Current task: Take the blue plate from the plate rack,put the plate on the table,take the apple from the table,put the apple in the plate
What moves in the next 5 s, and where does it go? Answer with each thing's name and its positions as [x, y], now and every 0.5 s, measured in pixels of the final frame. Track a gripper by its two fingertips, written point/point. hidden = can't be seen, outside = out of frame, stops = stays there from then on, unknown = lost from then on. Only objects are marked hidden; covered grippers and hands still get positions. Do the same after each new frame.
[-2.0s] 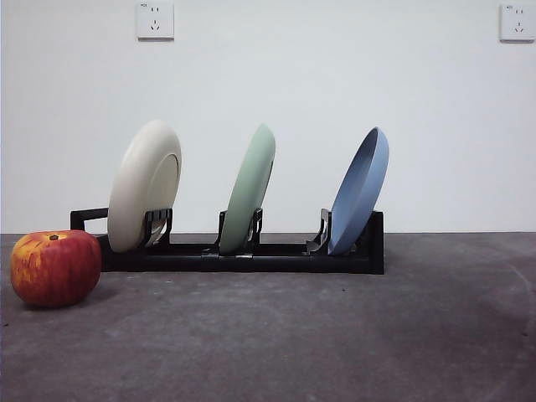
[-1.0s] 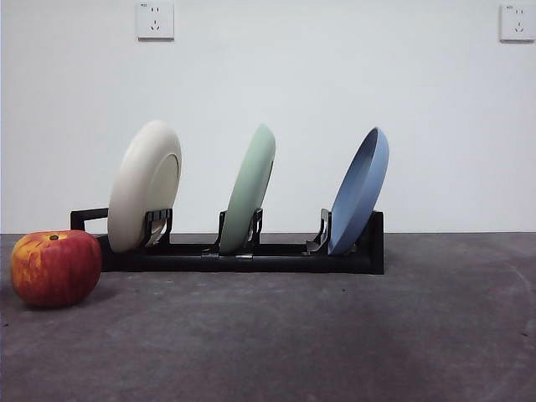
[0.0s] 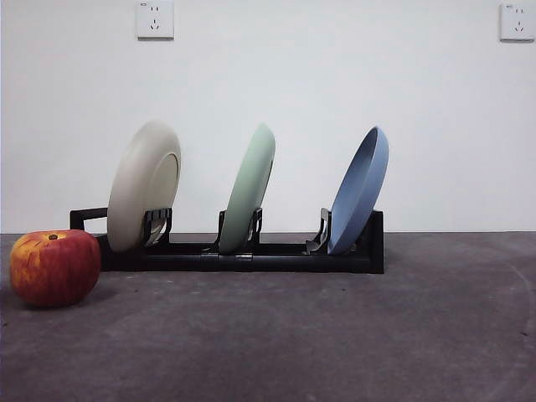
blue plate: [359, 191] [359, 191] [359, 191] [359, 191] [359, 191] [361, 173] [365, 105] [339, 30] hidden [194, 111] [204, 288]
left gripper: outside [336, 73]/[339, 70] [349, 96]/[372, 81] [360, 142]/[396, 124] [369, 156]/[393, 152] [377, 128]/[392, 131] [377, 44]/[396, 46] outside outside outside [230, 291]/[234, 310]

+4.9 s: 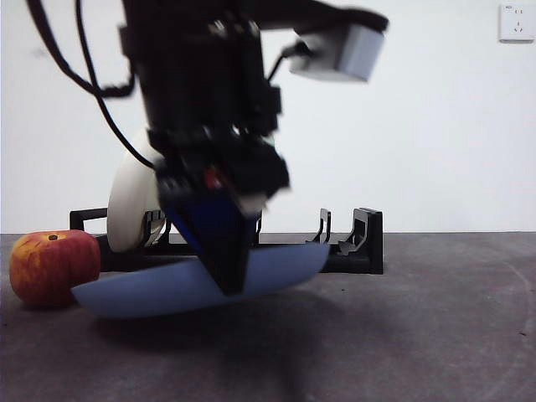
blue plate: [202, 281] [210, 307] [212, 311] stops
red and yellow apple: [55, 268] [55, 268] [55, 268] [55, 268] [55, 268] [55, 268] [55, 268] [55, 268] [55, 268] [82, 240] [131, 155]
left gripper: [228, 276]/[232, 295] [235, 326]/[241, 348] [266, 282]/[269, 300] outside outside outside outside outside outside outside outside
right gripper: outside outside outside [500, 8]/[505, 13] [233, 75]/[264, 95] [47, 97]/[124, 143] [0, 162]/[110, 198] [0, 226]/[103, 248] [0, 262]/[99, 278] [36, 253]/[121, 252] [88, 167]/[172, 165]

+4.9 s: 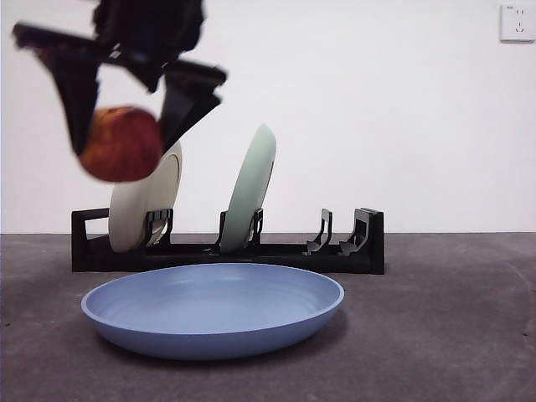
red and yellow apple: [121, 144] [204, 233] [211, 262] [214, 280] stops
right gripper: [78, 155]/[161, 154] [156, 250]/[248, 238] [162, 280]/[256, 270] [158, 287]/[258, 280] [231, 168]/[312, 173] outside outside outside outside outside outside

